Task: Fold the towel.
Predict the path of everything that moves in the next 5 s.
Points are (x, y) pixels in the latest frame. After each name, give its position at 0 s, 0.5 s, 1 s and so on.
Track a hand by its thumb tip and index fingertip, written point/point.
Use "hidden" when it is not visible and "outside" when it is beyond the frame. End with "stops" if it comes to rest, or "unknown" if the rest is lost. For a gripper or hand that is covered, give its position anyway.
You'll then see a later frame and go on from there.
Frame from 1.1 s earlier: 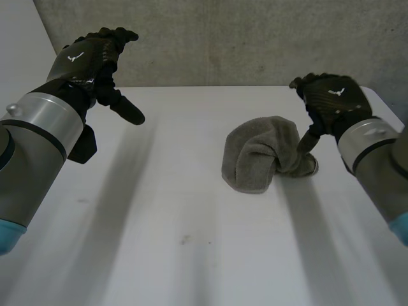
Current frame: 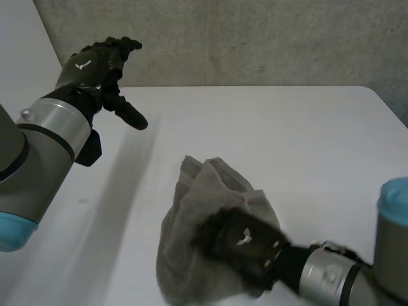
gray towel: (213, 232) (218, 233) (218, 233) (209, 178) (190, 129) (183, 185) (184, 194) (185, 200) (186, 161) (201, 124) (212, 123)
left hand: (144, 126)/(140, 45) (189, 190)/(201, 124) (199, 207)/(221, 157) (183, 160)/(196, 132) (161, 118)/(162, 103) (155, 205)/(161, 182) (146, 215)/(153, 175) (137, 217)/(145, 179) (104, 142)/(110, 126) (81, 63)/(85, 46) (91, 61)/(95, 45)
right hand: (244, 288)/(196, 242) (280, 234)/(258, 170) (285, 254)/(268, 194) (265, 186)/(256, 143) (257, 111)/(244, 93) (247, 185)/(233, 169) (261, 197)/(249, 182) (270, 204)/(259, 190) (290, 151)/(278, 134) (307, 79)/(293, 59) (283, 70)/(267, 50)

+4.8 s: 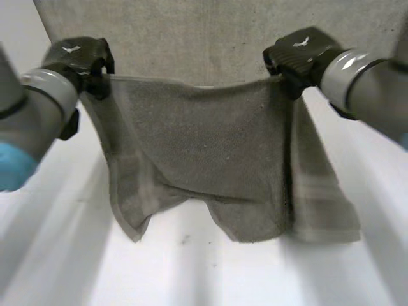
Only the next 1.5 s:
gray towel: (221, 156) (200, 73) (201, 167) (201, 170)
left hand: (104, 92)/(111, 73) (71, 15)/(70, 4) (71, 122)/(79, 111) (69, 124)/(76, 112)
right hand: (288, 90)/(272, 72) (277, 40)/(261, 17) (265, 196)/(247, 175) (264, 203)/(250, 156)

